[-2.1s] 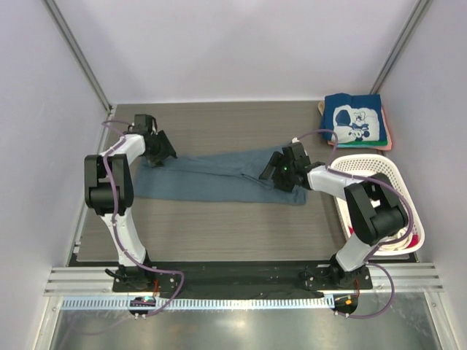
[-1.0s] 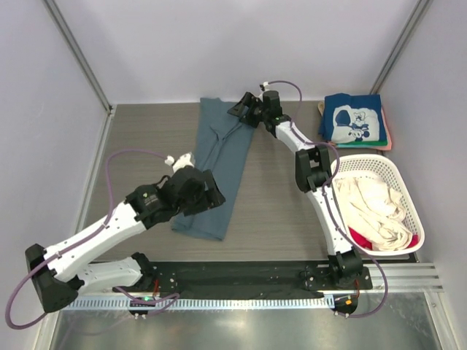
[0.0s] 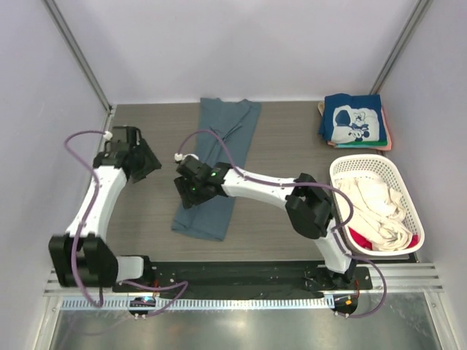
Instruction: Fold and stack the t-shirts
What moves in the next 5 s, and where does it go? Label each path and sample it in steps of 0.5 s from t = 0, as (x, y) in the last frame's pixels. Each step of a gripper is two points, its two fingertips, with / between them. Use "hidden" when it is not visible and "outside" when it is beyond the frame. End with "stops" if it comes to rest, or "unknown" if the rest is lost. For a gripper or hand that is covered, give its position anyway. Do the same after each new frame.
robot's left gripper: (148, 175)/(161, 167) (126, 197)/(143, 185) (125, 199)/(142, 186) (118, 200)/(135, 187) (117, 200)/(134, 186) (116, 200)/(133, 186) (116, 200)/(133, 186) (117, 200)/(134, 186) (119, 199)/(136, 185) (164, 196)/(180, 188) (181, 213)/(195, 207)
robot's right gripper: (186, 205)/(198, 199) (174, 216)/(187, 208) (173, 217)/(186, 208) (170, 221)/(180, 214) (175, 224)/(178, 223) (170, 223)/(181, 216) (179, 217)/(181, 216) (191, 215)/(191, 215) (209, 234)/(220, 230) (241, 177)/(254, 180) (244, 139)/(254, 142)

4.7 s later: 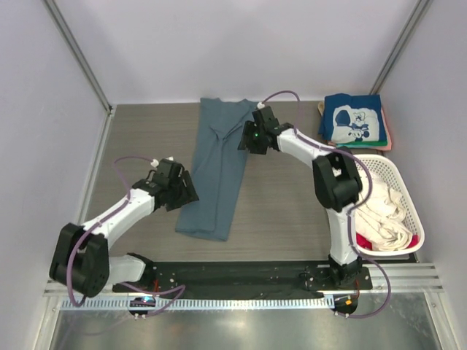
gray-blue t-shirt: (219, 168) (220, 168) (224, 166) (225, 166) (225, 166) (231, 172) (238, 183) (242, 188) (242, 186) (238, 171) (237, 160)
robot's left gripper: (181, 204)/(197, 197) (190, 211)/(191, 210) (191, 224)/(202, 215) (187, 224)/(202, 215) (188, 228)/(202, 219) (190, 228)/(202, 219) (202, 246)/(216, 240) (220, 260)/(232, 257) (228, 252)/(228, 252) (208, 202)/(208, 202) (211, 160)/(211, 160)
robot's right gripper: (240, 148)/(251, 151) (242, 136)/(247, 138) (240, 125)/(247, 127) (258, 167)/(273, 171) (244, 216)/(251, 217) (257, 221)/(257, 221) (277, 247)/(277, 247) (278, 247)/(278, 247) (279, 246)/(279, 246) (272, 195)/(272, 195) (268, 162)/(268, 162)

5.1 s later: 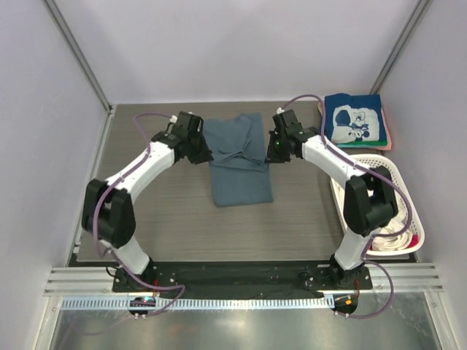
gray-blue t-shirt: (237, 159) (238, 158) (238, 158) (238, 158) (238, 158) (238, 158) (238, 158) (238, 158) (240, 168) (239, 177) (239, 175)
robot's left gripper: (212, 158)/(212, 158) (212, 157)/(214, 155) (194, 135)/(207, 127) (202, 179)/(216, 174) (197, 174)/(212, 169) (205, 198)/(218, 192) (211, 205)/(222, 199) (220, 200)/(222, 199) (225, 203)/(225, 203) (220, 202)/(220, 202) (210, 174)/(210, 174)
robot's right gripper: (268, 161)/(268, 161) (263, 154)/(268, 155) (274, 138)/(285, 143) (241, 175)/(252, 176) (236, 132)/(247, 134) (268, 156)/(280, 159) (268, 192)/(280, 195) (270, 194)/(270, 194) (275, 194)/(275, 194) (280, 193)/(280, 193) (270, 163)/(270, 163)

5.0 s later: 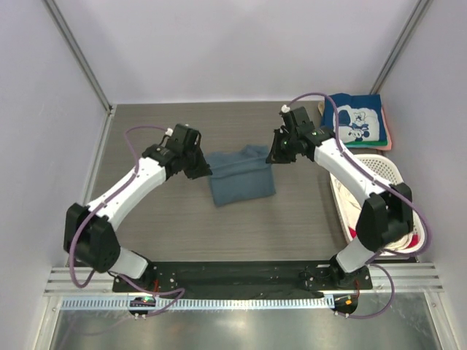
gray-blue t-shirt: (239, 175) (240, 172) (239, 169) (237, 167) (237, 167) (239, 168) (239, 168) (236, 170) (223, 179) (218, 183) (238, 176)
robot's left gripper: (210, 172)/(210, 172) (209, 156)/(209, 156) (207, 153)/(207, 153) (189, 135)/(202, 129) (227, 182)/(237, 178) (208, 179)/(220, 178) (184, 169)/(200, 169) (163, 192)/(182, 190) (154, 197)/(174, 193) (154, 195)/(174, 192) (145, 196)/(166, 192)
robot's right gripper: (269, 161)/(269, 161) (264, 149)/(264, 149) (258, 143)/(259, 143) (264, 123)/(275, 127) (248, 178)/(257, 182) (249, 193)/(258, 196) (265, 145)/(282, 152) (256, 146)/(271, 153) (236, 162)/(244, 166) (238, 171)/(238, 172) (259, 161)/(260, 161)

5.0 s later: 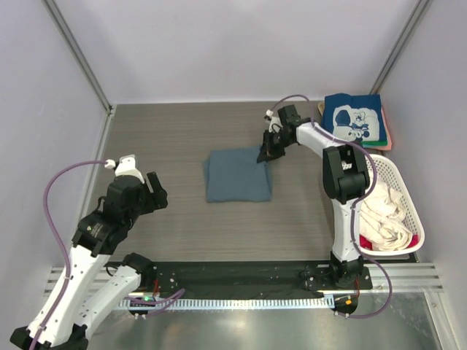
gray-blue t-shirt: (238, 176) (280, 149) (315, 125) (333, 108) (342, 104) (350, 103) (355, 108) stops
robot's right gripper: (259, 161)/(260, 161) (294, 136)/(295, 136) (330, 107)/(331, 107) (347, 91)/(347, 91) (357, 88)/(358, 88) (368, 87)/(369, 87) (380, 97)/(380, 97) (376, 104)/(398, 106) (422, 29)/(452, 43) (287, 118)/(307, 124) (271, 184)/(290, 189)

